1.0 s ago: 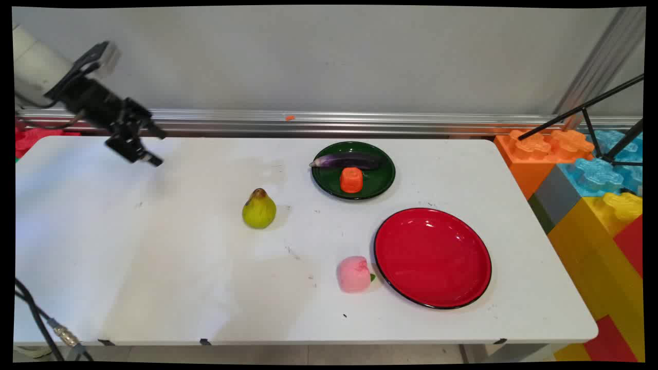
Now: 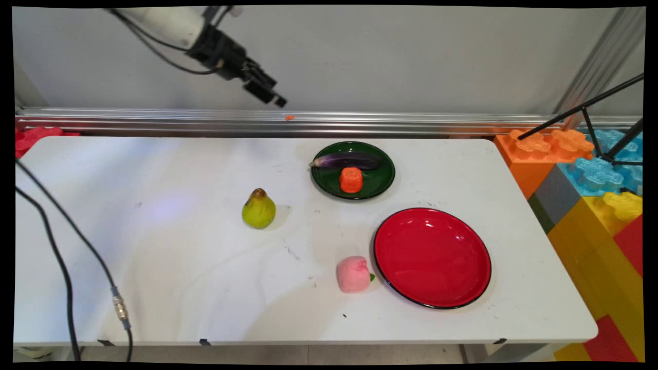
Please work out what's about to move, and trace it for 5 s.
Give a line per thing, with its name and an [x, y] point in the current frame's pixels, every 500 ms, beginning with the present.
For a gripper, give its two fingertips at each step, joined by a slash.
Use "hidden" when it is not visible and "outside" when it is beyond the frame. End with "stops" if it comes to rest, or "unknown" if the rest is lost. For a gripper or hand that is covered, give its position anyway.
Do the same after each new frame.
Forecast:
purple eggplant: [347, 161] [347, 161] [347, 161] [347, 161] [348, 161] [349, 161] [351, 159] [352, 157] [356, 145] [359, 122] [347, 128]
black robot gripper: [284, 104]/[278, 99] [321, 115]/[315, 110] [338, 133]/[333, 127] [342, 153]/[338, 146] [343, 162]/[339, 153] [344, 166]/[339, 156] [344, 166]/[340, 157] [345, 166]/[341, 156] [347, 152]/[343, 143] [351, 131]/[347, 122] [340, 138]/[336, 128]

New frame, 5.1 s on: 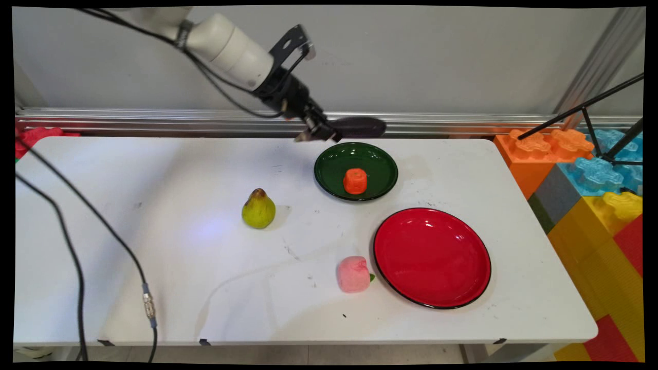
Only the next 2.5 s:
purple eggplant: [345, 128] [333, 159] [323, 188] [320, 207] [318, 225] [317, 237]
black robot gripper: [338, 139]/[334, 128] [325, 171]/[323, 160] [313, 201]/[312, 190] [312, 219]/[311, 208] [310, 238]/[309, 227] [309, 250]/[308, 239]

